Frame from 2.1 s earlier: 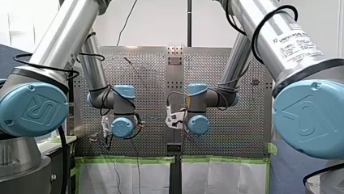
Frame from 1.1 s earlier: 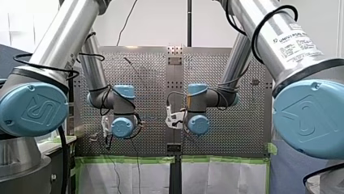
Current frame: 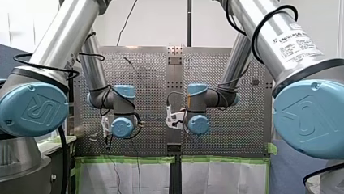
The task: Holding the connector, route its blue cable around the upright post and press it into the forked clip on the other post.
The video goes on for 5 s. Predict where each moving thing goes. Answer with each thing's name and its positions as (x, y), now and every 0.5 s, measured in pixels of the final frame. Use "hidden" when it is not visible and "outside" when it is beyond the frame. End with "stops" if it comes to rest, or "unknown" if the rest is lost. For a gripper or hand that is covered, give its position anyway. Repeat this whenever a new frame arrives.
blue cable with connector: (137, 152) (136, 153) (135, 153) (133, 153) (130, 152) (126, 151) (122, 148) (120, 141) (120, 133) (118, 126) (115, 121)
robot's left gripper: (135, 118) (135, 119) (135, 119) (137, 122) (138, 122) (138, 110) (134, 102) (131, 102) (127, 93) (120, 78) (116, 60)
robot's right gripper: (184, 114) (184, 114) (184, 114) (179, 122) (184, 126) (190, 136) (189, 122) (182, 100) (179, 77) (178, 66) (176, 59)

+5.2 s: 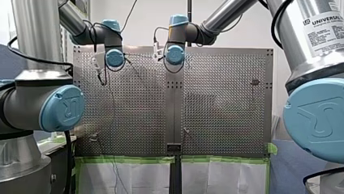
blue cable with connector: (114, 119) (111, 117) (108, 115) (107, 115) (109, 115) (111, 117) (113, 119) (115, 121) (118, 123) (122, 124) (126, 125)
robot's left gripper: (114, 55) (112, 52) (110, 44) (105, 49) (106, 52) (108, 59) (111, 63) (114, 68) (117, 68) (120, 68) (121, 69)
robot's right gripper: (176, 56) (175, 47) (173, 47) (173, 56) (173, 52) (173, 59) (179, 61) (184, 65) (187, 68) (188, 73) (188, 79)

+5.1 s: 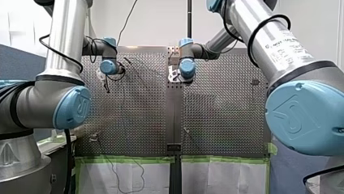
blue cable with connector: (126, 125) (129, 125) (134, 125) (138, 124) (140, 122) (144, 119) (148, 118) (150, 119) (151, 122) stops
robot's right gripper: (188, 81) (190, 89) (197, 96) (206, 106) (213, 119) (223, 137) (237, 152) (240, 172) (237, 176) (236, 178) (233, 181)

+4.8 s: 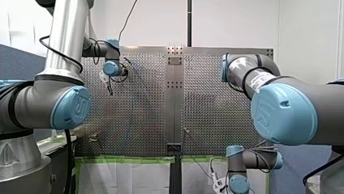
blue cable with connector: (152, 125) (150, 123) (151, 121) (150, 118) stops
robot's left gripper: (124, 71) (124, 71) (124, 72) (124, 73) (125, 74) (122, 70) (118, 68) (109, 65) (107, 42) (114, 30) (119, 43)
robot's right gripper: (235, 182) (231, 175) (235, 164) (239, 152) (241, 136) stops

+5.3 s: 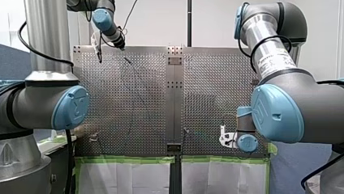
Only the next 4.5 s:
robot's left gripper: (121, 46) (122, 49) (122, 47) (122, 47) (125, 44) (127, 44) (130, 60) (134, 75) (135, 69) (136, 67)

